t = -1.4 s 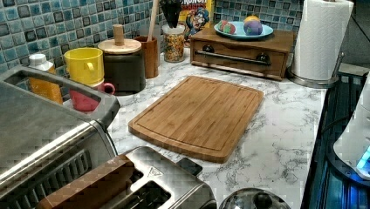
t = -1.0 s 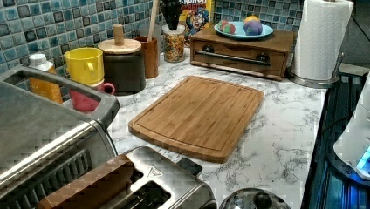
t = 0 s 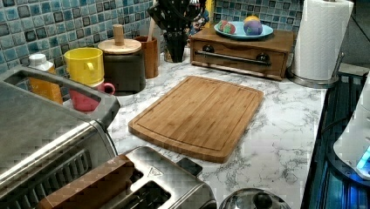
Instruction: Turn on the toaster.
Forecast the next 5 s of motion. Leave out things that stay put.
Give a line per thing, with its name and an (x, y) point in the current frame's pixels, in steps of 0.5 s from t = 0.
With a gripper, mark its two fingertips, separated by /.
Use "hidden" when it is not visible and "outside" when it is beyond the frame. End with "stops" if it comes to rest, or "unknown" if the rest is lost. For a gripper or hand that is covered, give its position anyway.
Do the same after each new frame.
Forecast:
black toaster lever: (190, 167) (190, 167) (190, 167) (190, 167) (190, 167) (190, 167) (190, 167) (190, 167) (190, 177) hidden hidden
brown bread slice: (88, 186) (88, 186) (88, 186) (88, 186) (88, 186) (88, 186) (88, 186) (88, 186) (94, 192) (97, 194) (99, 196)
black robot gripper: (176, 62)/(177, 60) (170, 76)/(172, 74) (177, 96)/(179, 93) (184, 114)/(186, 112) (189, 132)/(191, 129) (195, 149)/(196, 146) (200, 166)/(201, 163) (188, 166)/(190, 163) (187, 178)/(189, 174) (182, 186)/(184, 183) (183, 191)/(184, 188)

